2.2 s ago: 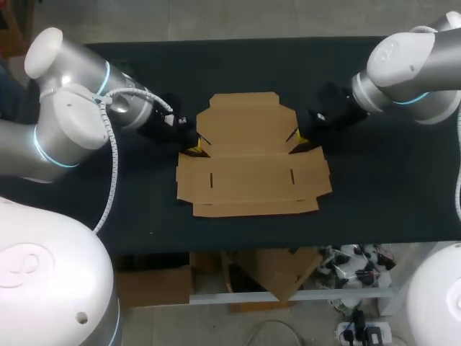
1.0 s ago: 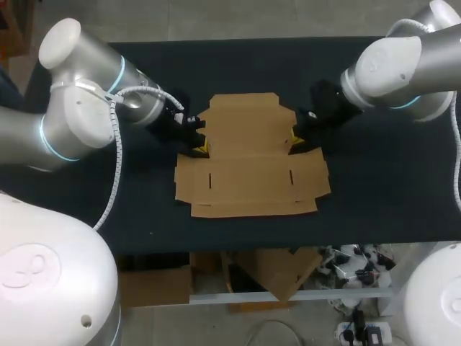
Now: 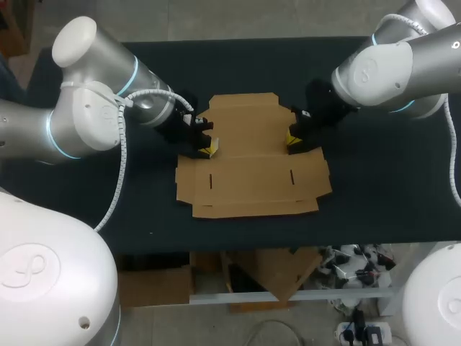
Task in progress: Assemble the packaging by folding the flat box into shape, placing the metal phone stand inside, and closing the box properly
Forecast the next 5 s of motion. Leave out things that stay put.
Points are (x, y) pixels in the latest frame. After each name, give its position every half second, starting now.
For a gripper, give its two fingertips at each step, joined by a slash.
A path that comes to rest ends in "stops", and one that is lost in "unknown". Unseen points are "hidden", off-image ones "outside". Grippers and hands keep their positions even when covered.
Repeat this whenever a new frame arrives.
left gripper: (213, 151)/(210, 154) (215, 151)/(212, 155) (217, 152)/(215, 155) (218, 153)/(216, 155) (219, 153)/(217, 156) (220, 154)/(218, 157) (217, 150)/(215, 154) (212, 145)/(208, 148) (203, 142)/(200, 145) (193, 141)/(191, 144) (183, 139)/(181, 142)
right gripper: (287, 142)/(289, 145) (285, 143)/(287, 146) (283, 144)/(285, 147) (281, 146)/(283, 149) (277, 148)/(280, 151) (275, 150)/(278, 153) (279, 148)/(282, 151) (286, 144)/(288, 147) (296, 140)/(298, 143) (310, 136)/(312, 139) (323, 133)/(326, 136)

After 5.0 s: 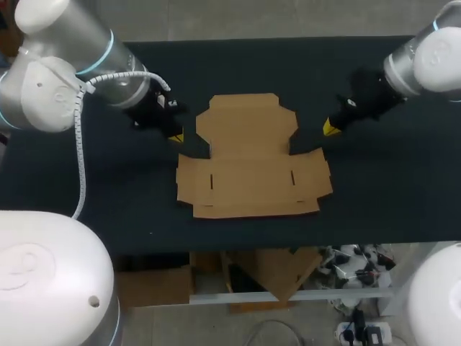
left gripper: (183, 139)/(181, 142) (173, 150)/(170, 152) (164, 161)/(161, 164) (161, 175)/(158, 177) (160, 186)/(158, 189) (162, 193)/(160, 196) (162, 196)/(160, 199) (162, 196)/(160, 199) (164, 203)/(162, 206) (166, 212)/(164, 215) (174, 215)/(171, 218)
right gripper: (323, 133)/(326, 136) (336, 139)/(338, 142) (348, 147)/(350, 151) (354, 162)/(356, 166) (355, 174)/(357, 177) (353, 182)/(356, 185) (350, 184)/(352, 188) (349, 185)/(351, 188) (343, 190)/(345, 194) (336, 197)/(339, 200) (329, 203)/(332, 206)

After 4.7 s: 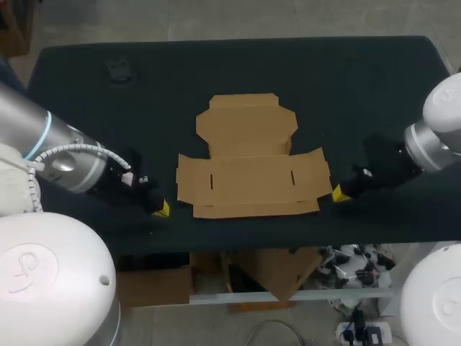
left gripper: (169, 214)/(167, 217) (176, 216)/(174, 218) (180, 218)/(178, 221) (182, 219)/(180, 222) (185, 220)/(183, 223) (186, 220)/(184, 223) (188, 219)/(186, 223) (191, 218)/(189, 221) (193, 218)/(191, 221) stops
right gripper: (333, 199)/(335, 202) (327, 205)/(329, 208) (322, 207)/(324, 210) (320, 209)/(322, 212) (318, 210)/(320, 213) (317, 209)/(319, 213) (317, 209)/(319, 212) stops

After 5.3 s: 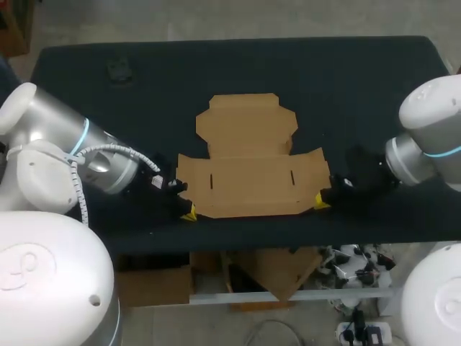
left gripper: (197, 218)/(194, 221) (197, 218)/(194, 221) (198, 218)/(196, 221) (199, 218)/(196, 221) (200, 216)/(198, 219) (203, 213)/(201, 216) (207, 214)/(205, 217) (211, 215)/(208, 217) (214, 215)/(212, 218) (217, 216)/(215, 218) (219, 216)/(217, 219)
right gripper: (314, 206)/(316, 209) (312, 206)/(314, 208) (311, 207)/(313, 209) (310, 207)/(312, 210) (309, 207)/(311, 209) (308, 206)/(310, 209) (306, 206)/(308, 209) (303, 206)/(305, 209) (300, 206)/(302, 209) (297, 206)/(299, 209) (295, 207)/(297, 210)

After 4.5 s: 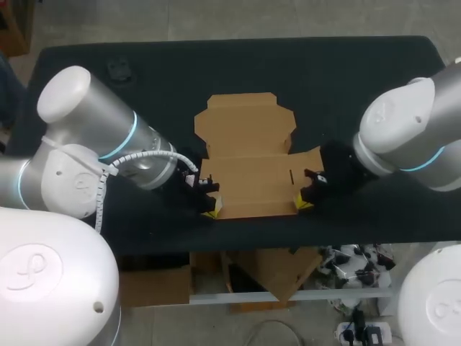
red and black hockey stick: hidden hidden hidden hidden hidden hidden hidden (9, 29) (64, 64) (133, 108) (202, 152)
left gripper: (217, 216)/(215, 218) (219, 216)/(217, 219) (221, 217)/(219, 220) (223, 218)/(221, 221) (223, 219)/(221, 222) (223, 220)/(221, 223) (223, 218)/(221, 220) (216, 210)/(211, 214) (209, 202)/(197, 207) (202, 194)/(183, 201) (196, 185)/(169, 194)
right gripper: (297, 206)/(299, 209) (295, 207)/(297, 210) (293, 208)/(296, 211) (292, 209)/(294, 212) (288, 210)/(290, 213) (285, 213)/(287, 216) (284, 212)/(287, 215) (300, 207)/(304, 211) (313, 197)/(322, 203) (322, 187)/(339, 195) (332, 177)/(356, 186)

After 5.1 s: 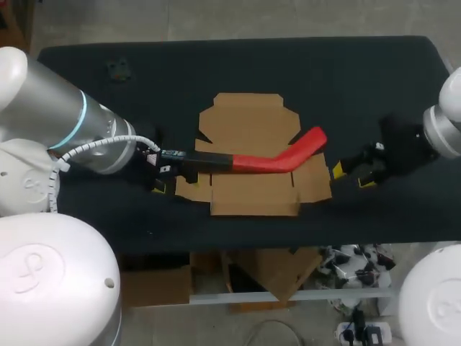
red and black hockey stick: (216, 161) (131, 101) (46, 41) hidden hidden hidden hidden hidden hidden hidden hidden
left gripper: (194, 184)/(166, 192) (180, 179)/(151, 187) (166, 174)/(136, 181) (159, 162)/(129, 170) (153, 147)/(124, 157) (147, 133)/(119, 144) (147, 117)/(120, 130) (147, 110)/(126, 121) (147, 118)/(140, 123) (153, 127)/(151, 131) (164, 137)/(161, 140)
right gripper: (334, 175)/(359, 185) (345, 169)/(367, 180) (355, 163)/(375, 175) (358, 154)/(378, 165) (359, 144)/(380, 155) (361, 134)/(381, 144) (359, 120)/(380, 130) (357, 112)/(373, 121) (352, 117)/(358, 122) (343, 126)/(345, 130) (333, 133)/(336, 136)

